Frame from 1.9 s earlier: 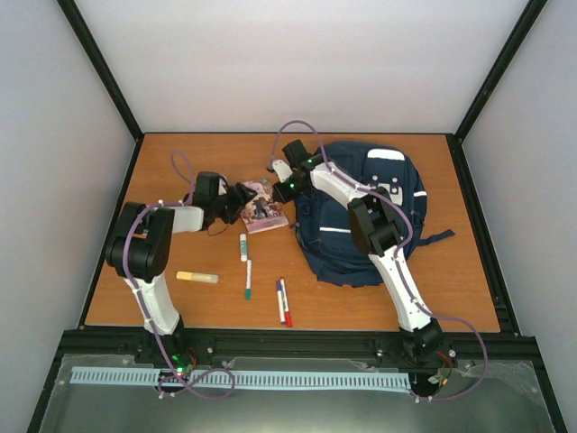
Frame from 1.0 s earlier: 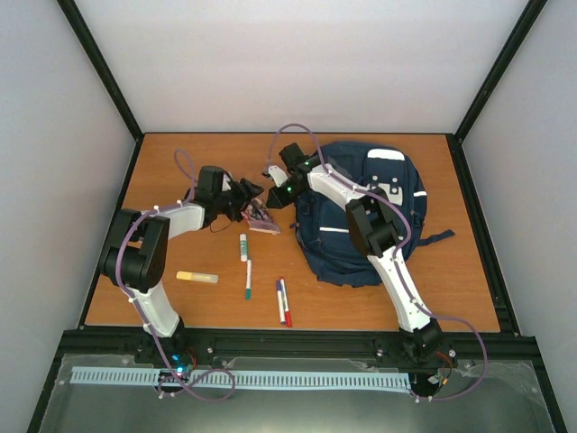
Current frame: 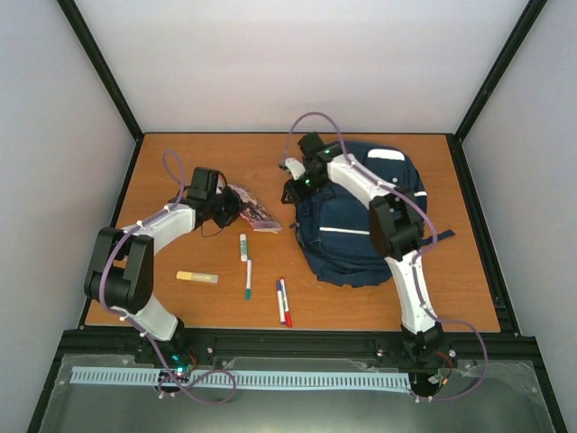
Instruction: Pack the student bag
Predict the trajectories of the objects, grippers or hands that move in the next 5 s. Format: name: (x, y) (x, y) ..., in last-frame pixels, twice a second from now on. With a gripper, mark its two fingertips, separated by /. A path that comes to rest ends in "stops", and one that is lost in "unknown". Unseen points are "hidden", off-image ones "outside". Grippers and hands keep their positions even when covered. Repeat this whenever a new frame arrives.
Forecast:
pink illustrated book: (253, 208) (283, 177) (305, 192) (313, 191) (321, 186) (325, 175) (331, 178) (348, 173) (397, 196) (401, 199) (403, 201)
robot's left gripper: (246, 208)/(247, 206) (277, 178)/(278, 177) (298, 195)/(299, 195) (304, 193)/(304, 194) (312, 186)/(312, 187) (317, 174)/(317, 175) (318, 177)/(319, 178) (309, 172)/(318, 179) (280, 184)/(296, 182) (286, 185)/(302, 181) (296, 182)/(307, 179)
robot's right gripper: (281, 202)/(287, 200) (346, 182)/(366, 172) (357, 223)/(374, 206) (359, 212)/(360, 194) (354, 200)/(348, 185) (341, 193)/(336, 181) (340, 194)/(341, 192) (358, 181)/(359, 180) (402, 209)/(403, 209) (406, 215)/(406, 215) (406, 215)/(406, 214)

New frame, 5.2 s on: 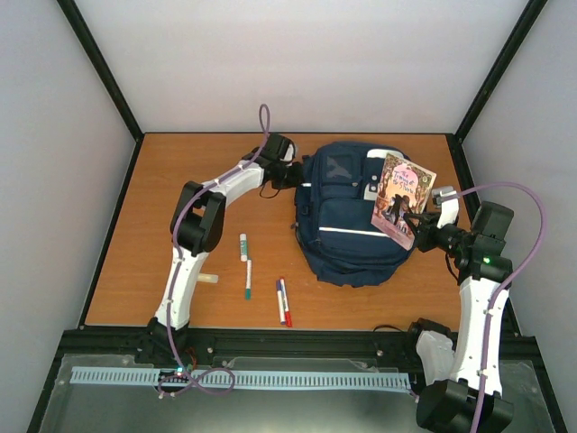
pink illustrated book: (403, 201) (403, 201) (405, 201) (417, 198) (436, 191) (441, 198) (443, 205) (442, 205) stops
navy blue backpack: (360, 213) (331, 208) (319, 204) stops
robot's left gripper: (300, 181)/(301, 181) (270, 182)/(271, 182) (237, 180)/(263, 169) (293, 193)/(323, 203) (270, 197)/(302, 209) (319, 201)/(337, 215) (340, 240)/(349, 255) (345, 242)/(352, 256) (345, 244)/(349, 256) (343, 242)/(348, 256) (342, 240)/(346, 252)
robot's right gripper: (406, 215)/(406, 215) (406, 215)/(407, 215) (407, 215)/(408, 214) (418, 212)/(419, 212) (436, 205)/(437, 205) (440, 210)/(441, 210) (442, 216)/(443, 216) (441, 216)/(442, 216) stops

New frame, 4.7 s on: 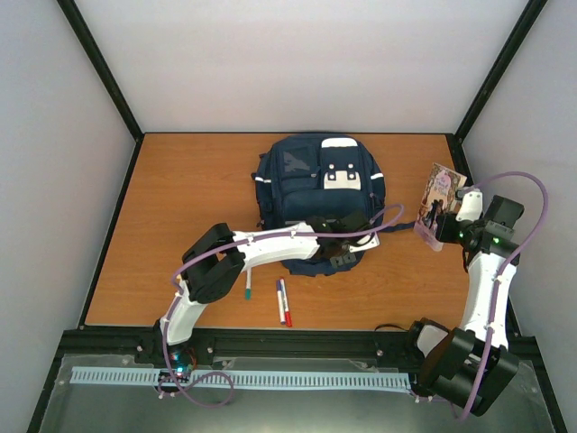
pink illustrated book: (439, 207) (438, 207) (430, 203) (418, 191) (395, 222) (364, 229) (341, 231) (336, 228) (333, 220) (329, 207) (329, 212)
robot's left gripper: (343, 242)/(346, 251) (340, 242)/(343, 250) (345, 229)/(346, 232) (347, 180)/(348, 182) (348, 178)/(349, 180) (348, 178)/(349, 180) (346, 177)/(348, 179) (345, 171)/(346, 173) (347, 173)/(348, 175) (346, 174)/(348, 176) (342, 175)/(343, 177)
robot's right gripper: (438, 218)/(439, 218) (437, 218)/(438, 218) (431, 213)/(432, 213) (422, 200)/(422, 200) (402, 226)/(403, 227) (367, 249)/(368, 250) (350, 228)/(351, 228) (345, 229)/(346, 229) (341, 222)/(342, 223) (337, 204)/(339, 209) (342, 209)/(349, 218)

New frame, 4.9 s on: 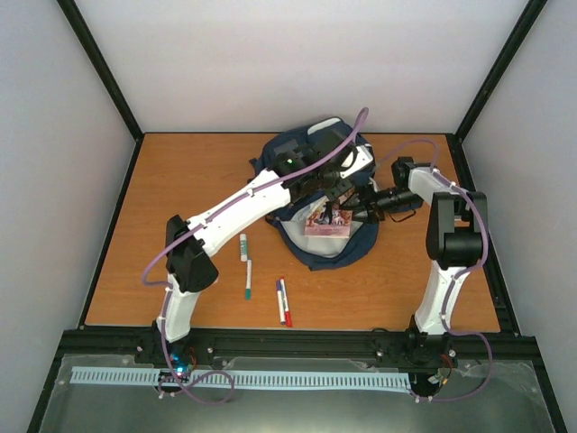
robot's right gripper: (340, 208)/(346, 217) (352, 219)/(362, 222) (361, 236)/(366, 230) (349, 239)/(351, 229) (333, 249)/(334, 228) (337, 250)/(336, 228) (331, 250)/(329, 223) (336, 252)/(333, 226) (336, 223)/(338, 202) (335, 225)/(336, 214) (323, 237)/(323, 237)

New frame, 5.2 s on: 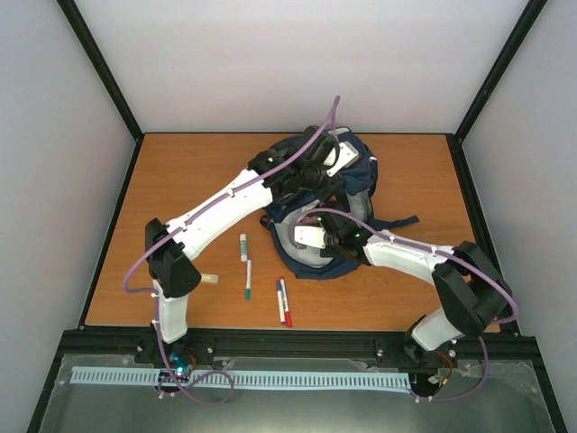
navy blue backpack: (321, 202) (319, 203) (319, 204) (319, 205) (318, 207) (318, 207) (318, 207) (321, 208) (338, 209) (346, 209) (345, 209)
robot's left gripper: (335, 178)/(337, 180) (335, 178)/(336, 180) (333, 179)/(335, 181) (330, 199)/(332, 200) (329, 225)/(335, 232) (309, 200)/(334, 220) (247, 192)/(276, 188) (261, 206)/(279, 200) (292, 222)/(308, 221) (285, 233)/(303, 239) (287, 237)/(303, 245)
robot's right gripper: (320, 233)/(320, 233) (315, 219)/(315, 219) (318, 233)/(318, 225) (345, 240)/(349, 224) (360, 216)/(377, 198) (357, 227)/(379, 208) (357, 230)/(379, 208) (357, 231)/(378, 210) (357, 232)/(378, 211) (356, 233)/(376, 212) (356, 215)/(367, 208)

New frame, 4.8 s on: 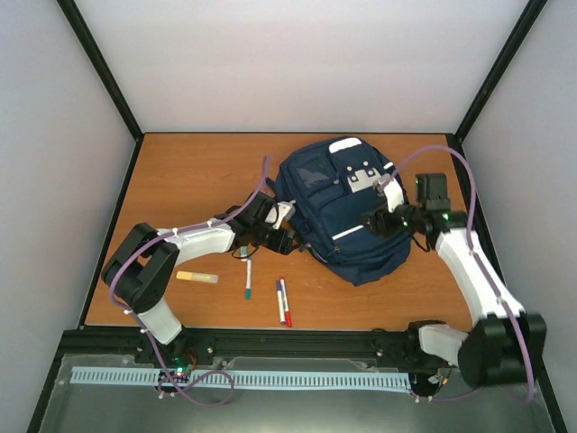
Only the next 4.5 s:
robot's left gripper: (284, 238)/(301, 245) (294, 244)/(309, 255) (300, 249)/(308, 255) (310, 257)/(310, 257) (328, 275)/(328, 275) (354, 285)/(354, 285) (345, 262)/(354, 280) (320, 258)/(332, 282) (331, 251)/(340, 272) (343, 249)/(349, 266)
robot's right gripper: (357, 219)/(371, 208) (355, 224)/(365, 221) (355, 225)/(364, 222) (355, 226)/(364, 222) (356, 226)/(364, 223) (357, 225)/(365, 222) (372, 220)/(383, 213) (388, 271)/(397, 260) (390, 267)/(398, 259) (400, 244)/(411, 236)

